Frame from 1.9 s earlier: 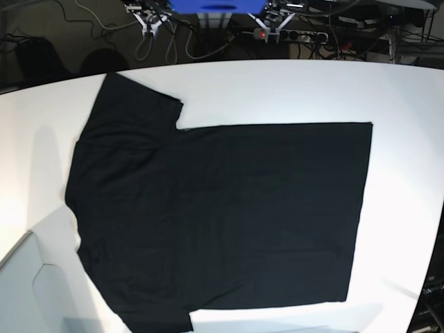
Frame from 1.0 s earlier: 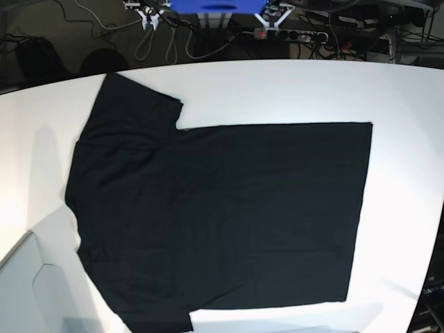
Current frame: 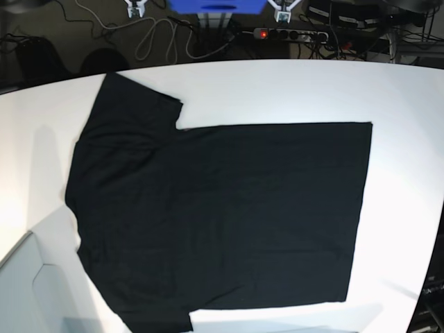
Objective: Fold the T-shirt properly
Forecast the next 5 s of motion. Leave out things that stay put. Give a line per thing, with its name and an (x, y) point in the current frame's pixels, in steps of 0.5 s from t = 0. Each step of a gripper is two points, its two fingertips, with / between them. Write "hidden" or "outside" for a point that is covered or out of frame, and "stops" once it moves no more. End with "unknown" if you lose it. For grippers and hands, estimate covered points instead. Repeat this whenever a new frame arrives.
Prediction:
black T-shirt: (209, 211) (209, 211) (209, 211) (209, 211) (209, 211) (209, 211) (209, 211) (209, 210) (214, 204) (217, 200) (217, 200)
robot's left gripper: outside outside (334, 32)/(334, 32) (367, 93)/(361, 93) (392, 112)/(380, 117) (395, 123)/(385, 128) (386, 125)/(376, 130) (373, 120)/(372, 120) (374, 112)/(373, 112) (380, 105)/(379, 106) (378, 104)/(378, 104)
robot's right gripper: outside (119, 2)/(118, 2) (87, 39)/(86, 40) (91, 70)/(68, 75) (91, 71)/(67, 76) (91, 71)/(67, 76) (91, 73)/(67, 78) (90, 77)/(66, 82) (88, 98)/(64, 102) (100, 110)/(72, 113) (107, 96)/(81, 97)

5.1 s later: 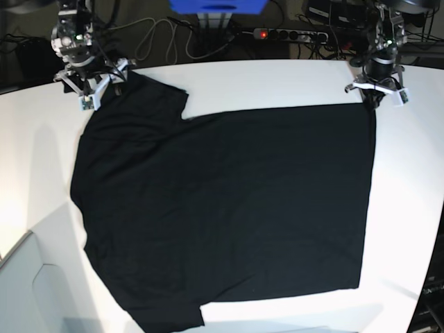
black T-shirt: (217, 200) (217, 198) (221, 189) (223, 185) (224, 184) (224, 183) (224, 183) (224, 183) (224, 183) (223, 182) (221, 175)
robot's left gripper: (379, 104)/(378, 104) (378, 102)/(378, 102) (393, 98)/(392, 98) (393, 89)/(393, 89) (397, 87)/(396, 87) (397, 87)/(396, 87) (397, 91)/(397, 91) (397, 91)/(397, 91) (397, 91)/(397, 91) (398, 90)/(397, 91) (395, 80)/(395, 80)
robot's right gripper: (111, 97)/(85, 99) (96, 99)/(95, 99) (88, 93)/(87, 93) (82, 77)/(81, 77) (94, 85)/(93, 85) (98, 83)/(97, 83) (116, 80)/(95, 87) (119, 84)/(98, 91) (109, 87)/(108, 87) (102, 89)/(101, 90) (98, 76)/(97, 76)

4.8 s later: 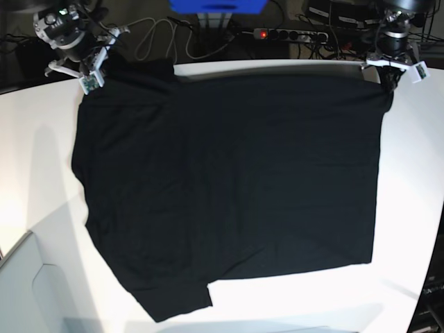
black T-shirt: (221, 176) (221, 174) (222, 190) (226, 207) (228, 214) (229, 216) stops
robot's left gripper: (396, 86)/(396, 86) (396, 80)/(395, 81) (400, 97)/(399, 97) (422, 127)/(422, 128) (418, 149)/(417, 150) (412, 161)/(412, 161) (415, 166)/(414, 166) (419, 181)/(419, 181) (426, 192)/(425, 192) (416, 186)/(416, 186) (411, 182)/(410, 183)
robot's right gripper: (97, 80)/(96, 81) (99, 80)/(98, 80) (98, 128)/(97, 128) (89, 179)/(88, 179) (102, 195)/(101, 196) (114, 234)/(113, 234) (128, 241)/(127, 242) (123, 230)/(122, 231) (102, 218)/(101, 218) (103, 220)/(102, 220) (111, 223)/(110, 223)

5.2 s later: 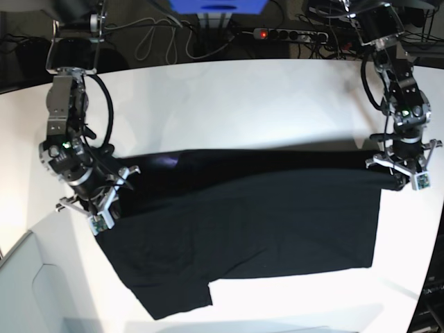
robot's left gripper: (413, 182)/(410, 184) (414, 185)/(410, 186) (425, 180)/(403, 187) (425, 125)/(406, 135) (404, 100)/(387, 110) (369, 98)/(357, 106) (419, 128)/(407, 139) (414, 139)/(403, 150) (406, 153)/(393, 164) (404, 154)/(392, 164) (391, 156)/(383, 161)
robot's right gripper: (111, 223)/(110, 223) (124, 230)/(123, 230) (129, 224)/(105, 234) (111, 213)/(85, 222) (102, 189)/(75, 198) (108, 171)/(81, 179) (108, 166)/(82, 174) stops

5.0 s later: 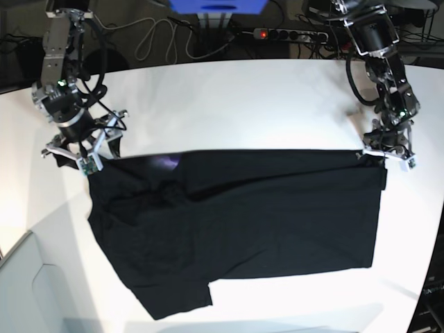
black T-shirt: (228, 219) (230, 217) (232, 215) (231, 215) (229, 214) (227, 211) (224, 209) (220, 198) (215, 182) (211, 165) (210, 155)
robot's left gripper: (391, 156)/(383, 161) (386, 153)/(385, 154) (387, 149)/(386, 149) (387, 148)/(386, 149) (387, 149)/(386, 149) (387, 149)/(386, 149) (387, 146)/(385, 146) (396, 148)/(394, 149) (402, 154)/(401, 155) (389, 105)/(387, 106) (385, 85)/(383, 85)
robot's right gripper: (109, 166)/(82, 175) (108, 167)/(82, 175) (94, 176)/(71, 181) (73, 185)/(72, 185) (72, 188)/(71, 189) (87, 176)/(69, 179) (73, 164)/(70, 165) (43, 169)/(40, 170) (32, 175)/(29, 176) (41, 135)/(38, 136) (44, 111)/(42, 112)

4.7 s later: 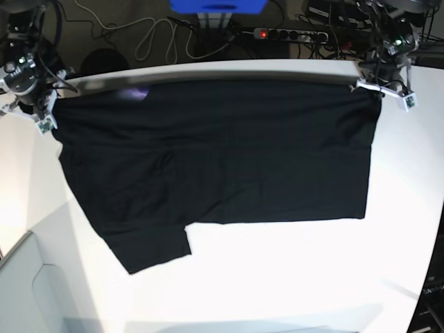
black T-shirt: (209, 159) (210, 153) stops
robot's left gripper: (386, 96)/(385, 97) (384, 84)/(383, 84) (384, 83)/(383, 84) (385, 84)/(383, 84) (393, 87)/(381, 93) (412, 129)/(399, 136) (406, 191)/(392, 197) (389, 215)/(373, 219) (387, 203)/(372, 206) (381, 206)/(368, 207) (370, 207)/(369, 207)
robot's right gripper: (43, 118)/(41, 119) (45, 104)/(43, 106) (54, 99)/(36, 108) (54, 100)/(36, 108) (52, 110)/(34, 118) (43, 144)/(22, 151) (82, 205)/(60, 212) (101, 216)/(82, 219) (104, 217)/(85, 218) stops

